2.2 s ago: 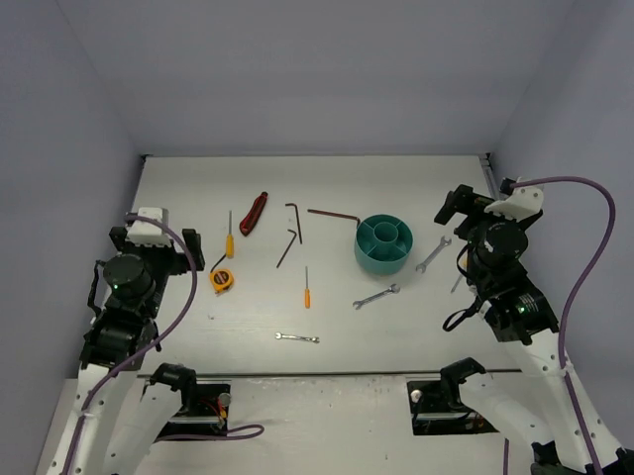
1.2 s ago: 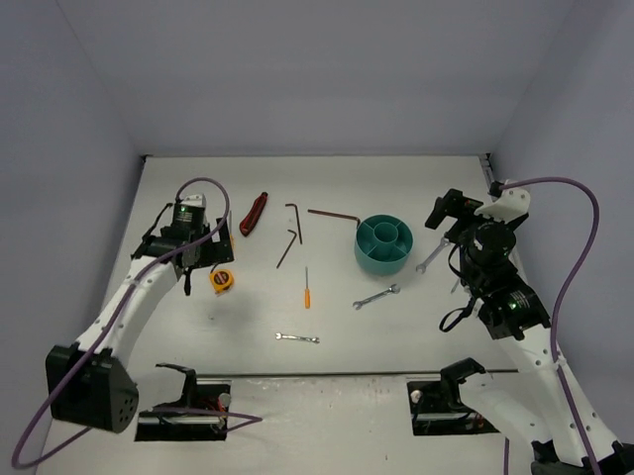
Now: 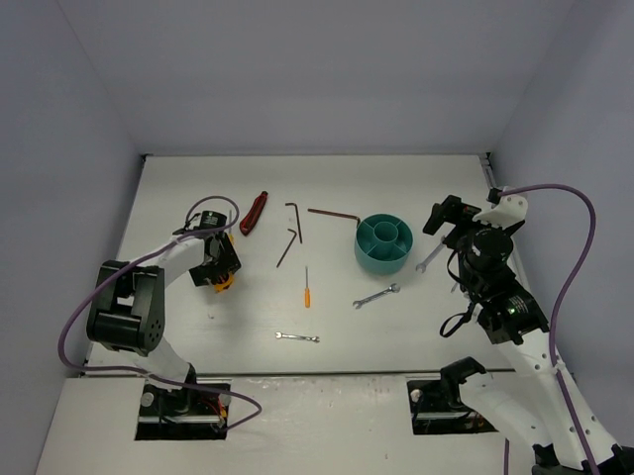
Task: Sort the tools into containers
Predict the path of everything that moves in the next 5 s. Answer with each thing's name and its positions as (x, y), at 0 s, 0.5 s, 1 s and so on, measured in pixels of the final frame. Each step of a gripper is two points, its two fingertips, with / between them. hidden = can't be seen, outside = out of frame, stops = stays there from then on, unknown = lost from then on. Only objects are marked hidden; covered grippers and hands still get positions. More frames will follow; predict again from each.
yellow tape measure: (223, 279) (234, 260) (246, 240) (273, 232) (283, 235) (293, 238) (300, 240) (301, 240) (302, 238) (379, 201) (413, 215)
robot's left gripper: (211, 283)/(232, 274) (215, 280)/(230, 274) (239, 237)/(255, 236) (268, 224)/(282, 235) (284, 227)/(296, 243) (290, 229)/(301, 246) (294, 231)/(304, 248) (295, 231)/(305, 248) (288, 223)/(307, 252) (242, 213)/(274, 231) (192, 248)/(226, 251)
robot's right gripper: (435, 205)/(474, 217) (430, 206)/(469, 217) (375, 212)/(409, 210) (311, 222)/(336, 211) (289, 232)/(312, 220) (286, 235)/(304, 227) (289, 235)/(294, 233) (287, 237)/(293, 234) (291, 236)/(295, 234) (379, 185)/(384, 185) (415, 209)/(420, 209)

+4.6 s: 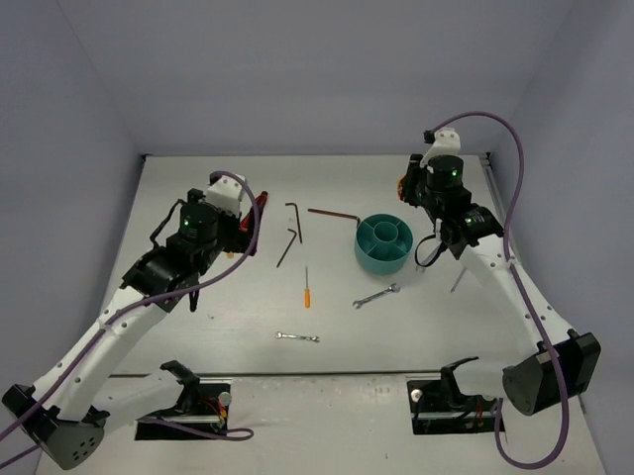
yellow tape measure: (407, 188) (415, 225) (410, 232) (406, 239) (404, 243) stops
silver wrench: (433, 254) (433, 254) (433, 254) (433, 254) (433, 254) (433, 254) (433, 254) (434, 254) (437, 245) (426, 207) (403, 184)
robot's left gripper: (219, 215)/(254, 227) (192, 250)/(226, 254) (194, 252)/(227, 255) (194, 252)/(227, 255) (194, 252)/(228, 255) (196, 252)/(229, 256) (198, 253)/(231, 257) stops
robot's right gripper: (403, 182)/(408, 182) (413, 220)/(418, 220) (409, 223)/(413, 224) (404, 232)/(410, 232) (403, 226)/(422, 230) (433, 231)/(457, 245) (436, 248)/(450, 256) (440, 245)/(441, 246) (441, 236)/(442, 237) (429, 193)/(430, 194) (400, 165)/(401, 165)

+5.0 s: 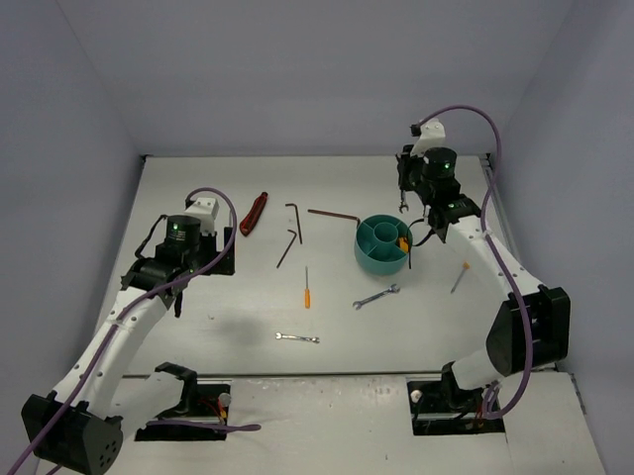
silver wrench: (401, 183) (382, 200) (365, 210) (361, 222) hidden (361, 232) stops
robot's left gripper: (200, 255)/(233, 260) (202, 256)/(235, 260) (202, 256)/(235, 260) (203, 256)/(235, 260) (203, 256)/(235, 261) (214, 256)/(245, 264) (288, 280)/(300, 308) (305, 315)/(306, 337) (297, 328)/(296, 346) (300, 326)/(298, 344) (300, 334)/(299, 338)
robot's right gripper: (400, 165)/(401, 165) (382, 183)/(383, 183) (356, 191)/(357, 191) (359, 208)/(360, 208) (358, 217)/(361, 217) (354, 218)/(371, 215) (380, 206)/(406, 203) (388, 223)/(414, 220) stops

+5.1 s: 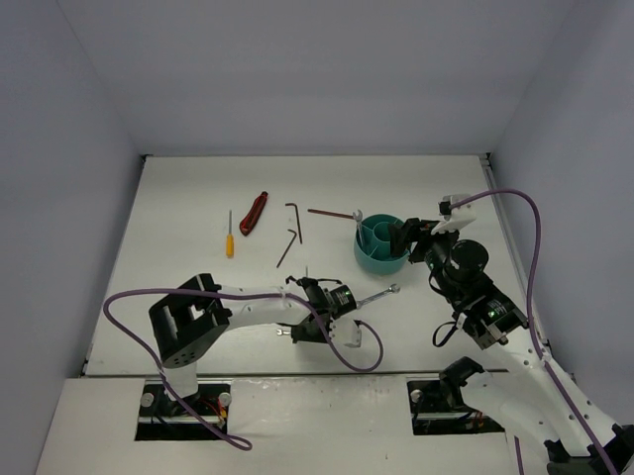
small silver wrench: (298, 334) (309, 310) (336, 232) (359, 205) (361, 220) hidden hidden hidden (361, 234) stops
silver wrench: (376, 296) (376, 296) (376, 296) (376, 296) (376, 296) (376, 296) (376, 296) (376, 296) (376, 296) (376, 296) (340, 312)
robot's left gripper: (300, 336)/(300, 336) (309, 317)/(309, 317) (334, 237)/(334, 237) (362, 202)/(362, 202) (366, 217)/(366, 217) (361, 226)/(366, 226) (367, 237)/(373, 242) (372, 278)/(375, 285) (370, 293)/(372, 300) (369, 301)/(370, 304) (339, 315)/(339, 315)
robot's right gripper: (390, 225)/(416, 222) (395, 227)/(421, 224) (422, 222)/(450, 225) (426, 228)/(453, 232) (428, 231)/(456, 236) (428, 231)/(456, 236) (428, 232)/(456, 236) (430, 234)/(458, 239) (435, 238)/(464, 243) stops

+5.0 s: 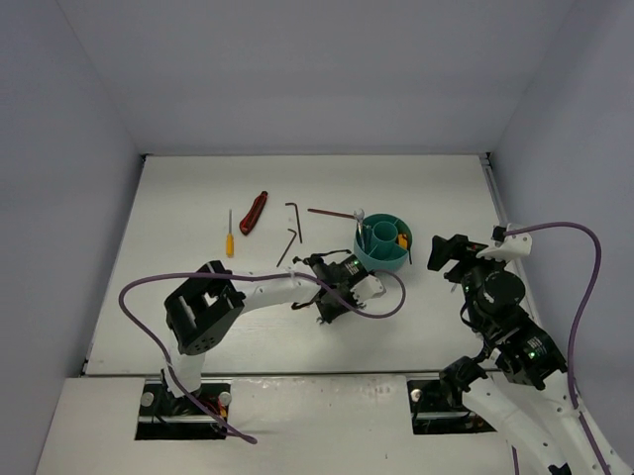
silver wrench: (340, 312) (338, 313) (338, 313) (337, 313) (334, 308) (340, 268) (359, 223) (368, 214) (368, 225) (368, 232) (368, 232)
robot's left gripper: (333, 317)/(334, 318) (347, 305)/(349, 311) (343, 308)/(345, 314) (340, 312)/(342, 315) (336, 316)/(336, 316) (339, 258)/(339, 258) (368, 205)/(368, 205) (369, 215)/(369, 215) (366, 218)/(369, 219) (353, 222)/(368, 227) (292, 222)/(315, 232)
robot's right gripper: (434, 237)/(463, 243) (434, 237)/(463, 243) (435, 237)/(463, 243) (434, 237)/(463, 243) (434, 237)/(463, 243) (440, 235)/(469, 241) (443, 234)/(472, 241) (446, 235)/(475, 242) (445, 235)/(475, 242) (434, 234)/(464, 244) (450, 248)/(472, 264)

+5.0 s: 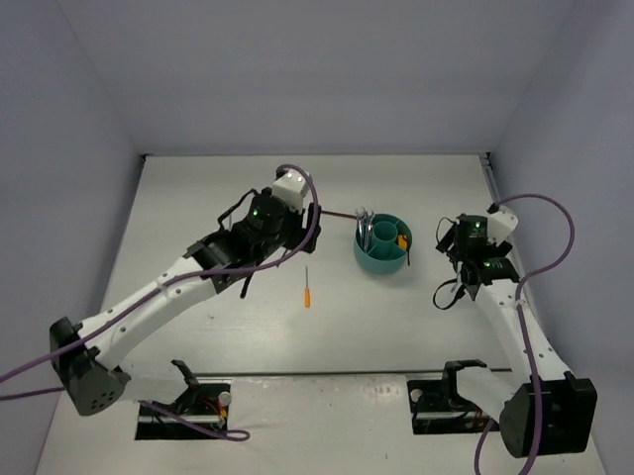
yellow-handled screwdriver: (465, 269) (465, 269) (460, 266) (449, 252) (388, 229) (368, 210) (359, 208) (356, 209) (349, 213) (323, 224) (308, 233)
robot's left gripper: (296, 220)/(319, 229) (247, 257)/(268, 274) (243, 260)/(264, 277) (253, 264)/(271, 283) (274, 248)/(295, 263) (326, 244)/(346, 256) (341, 232)/(360, 243) (346, 235)/(356, 240) (348, 235)/(348, 235) (312, 240)/(312, 240) (290, 257)/(290, 257)
robot's right gripper: (451, 246)/(474, 262) (449, 272)/(466, 287) (455, 270)/(457, 271) (443, 255)/(443, 255) (388, 235)/(388, 235) (364, 219)/(364, 219) (352, 220)/(352, 220) (348, 220)/(348, 220) (348, 221)/(350, 222) (343, 227)/(367, 228) (326, 252)/(344, 228)

